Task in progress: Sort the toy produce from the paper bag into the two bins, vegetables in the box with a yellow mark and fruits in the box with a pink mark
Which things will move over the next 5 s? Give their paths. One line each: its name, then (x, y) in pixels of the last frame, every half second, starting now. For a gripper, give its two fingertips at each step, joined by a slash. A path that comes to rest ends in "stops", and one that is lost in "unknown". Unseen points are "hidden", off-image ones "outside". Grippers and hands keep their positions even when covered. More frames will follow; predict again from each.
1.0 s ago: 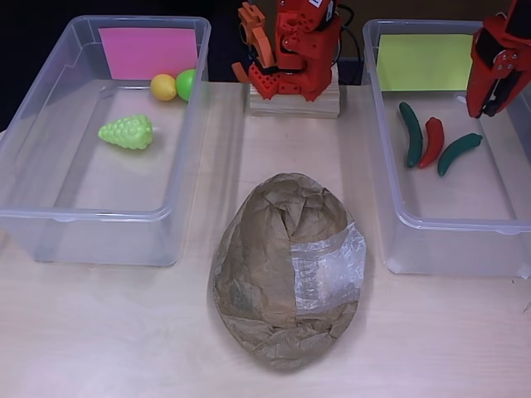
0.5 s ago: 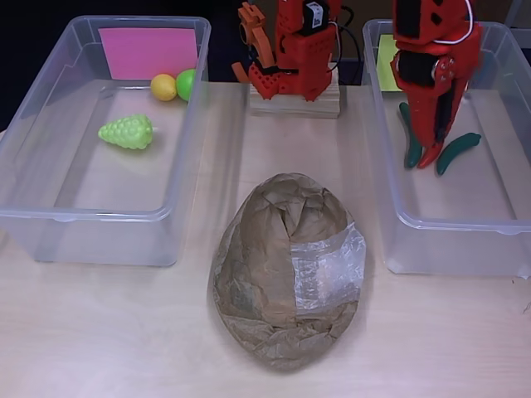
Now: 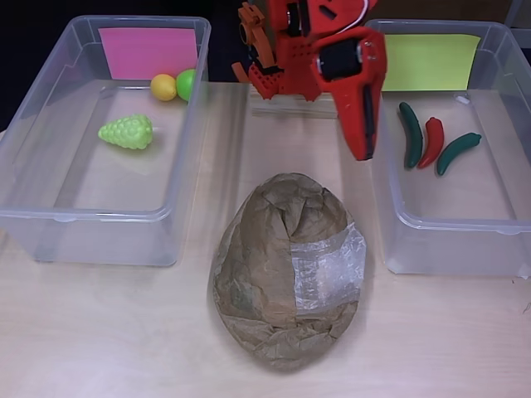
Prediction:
gripper: (372, 159)/(372, 159) (293, 173)/(293, 173) (280, 168)/(280, 168) (288, 155)/(288, 155) stops

